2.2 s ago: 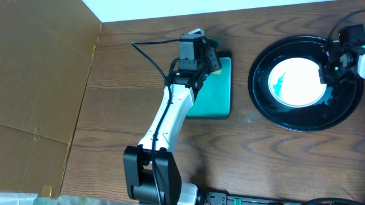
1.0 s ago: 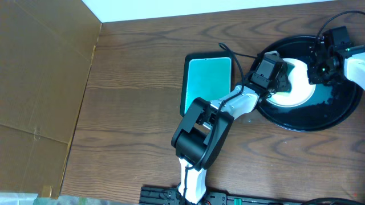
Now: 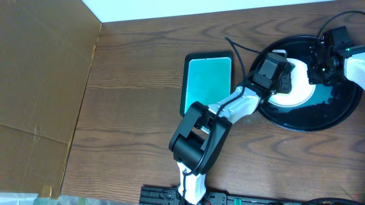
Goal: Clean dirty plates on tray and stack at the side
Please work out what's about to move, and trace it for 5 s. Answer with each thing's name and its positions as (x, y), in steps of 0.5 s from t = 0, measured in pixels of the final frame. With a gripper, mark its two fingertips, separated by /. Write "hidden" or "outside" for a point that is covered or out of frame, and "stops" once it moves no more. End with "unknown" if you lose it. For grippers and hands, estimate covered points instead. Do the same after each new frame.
white plate: (288, 83) (288, 83) (287, 83) (287, 83) (287, 83) (286, 83) (285, 83) (285, 83) (285, 83) (291, 76) (299, 52)
green and yellow sponge: (283, 78) (285, 79) (283, 81) (276, 75) (277, 78) (282, 78) (291, 76) (273, 76) (246, 63) (210, 68) (204, 73)
left gripper: (278, 77)/(289, 81) (279, 78)/(289, 82) (278, 80)/(288, 85) (272, 75)/(282, 79) (272, 78)/(283, 82) (275, 77)/(286, 81) (282, 75)/(293, 78) (267, 75)/(278, 79) (241, 63)/(253, 66) (204, 67)/(215, 68) (198, 70)/(209, 71)
right gripper: (309, 75)/(312, 78) (309, 75)/(312, 78) (309, 75)/(312, 79) (308, 75)/(311, 79) (308, 75)/(311, 79) (307, 75)/(310, 79) (306, 76)/(309, 79) (306, 76)/(309, 80) (305, 76)/(309, 80) (303, 69)/(309, 73) (302, 49)/(308, 50)

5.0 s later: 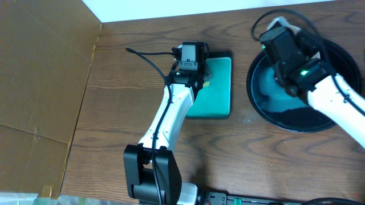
white plate: (299, 52) (293, 58) (305, 59) (294, 75) (294, 73) (294, 73) (293, 73) (292, 72) stops
green and yellow sponge: (204, 73) (205, 75) (223, 66) (256, 61) (291, 74) (292, 74) (293, 74) (287, 72) (273, 69) (292, 63) (272, 68)
left gripper: (198, 70)/(209, 71) (199, 72)/(210, 73) (214, 65)/(226, 66) (246, 60)/(258, 63) (282, 72)/(293, 76) (282, 73)/(292, 76) (282, 73)/(292, 77) (278, 72)/(287, 76) (267, 68)/(277, 72) (281, 64)/(291, 68) (266, 68)/(276, 72)
right gripper: (302, 49)/(308, 50) (295, 55)/(301, 56) (328, 51)/(332, 55) (318, 68)/(321, 71) (317, 68)/(320, 71) (316, 68)/(320, 71) (316, 68)/(319, 71) stops

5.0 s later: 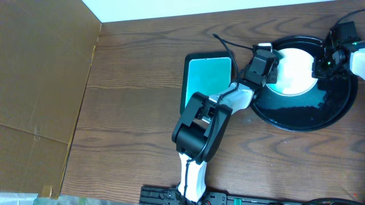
white plate: (290, 72) (290, 72) (297, 59) (305, 43) (303, 44) (300, 47) (301, 46) (342, 34) hidden hidden hidden
green and yellow sponge: (272, 68) (246, 60) (228, 68) (211, 79) (209, 81) stops
left gripper: (266, 68)/(276, 72) (241, 60)/(253, 63) (223, 66)/(234, 68) (206, 76)/(217, 77) (201, 75)/(219, 77) (195, 74)/(219, 76) stops
right gripper: (313, 68)/(317, 72) (311, 67)/(315, 70) (309, 54)/(314, 57) (308, 39)/(314, 40) (303, 36)/(308, 37) (300, 41)/(306, 42) (295, 45)/(301, 46) outside outside outside outside

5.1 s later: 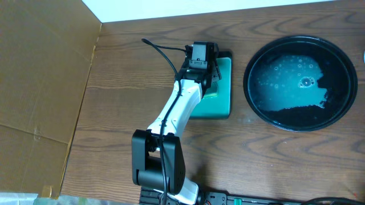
left gripper: (195, 75)/(220, 76) (195, 75)/(220, 76) (195, 75)/(220, 76) (195, 75)/(220, 76) (195, 75)/(220, 76) (195, 75)/(220, 76) (195, 75)/(220, 76) (195, 75)/(220, 76) (195, 75)/(220, 77) (193, 80)/(217, 82) (181, 100)/(208, 102)
right gripper: outside (345, 88)/(348, 92) (334, 94)/(337, 101) (336, 95)/(342, 101) (354, 112)/(364, 116) (356, 116)/(364, 117) (351, 118)/(364, 118) stops

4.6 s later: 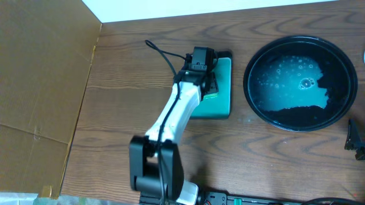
left gripper: (192, 81)/(217, 84) (177, 106)/(205, 108) (173, 118)/(199, 118) (173, 116)/(197, 114) stops

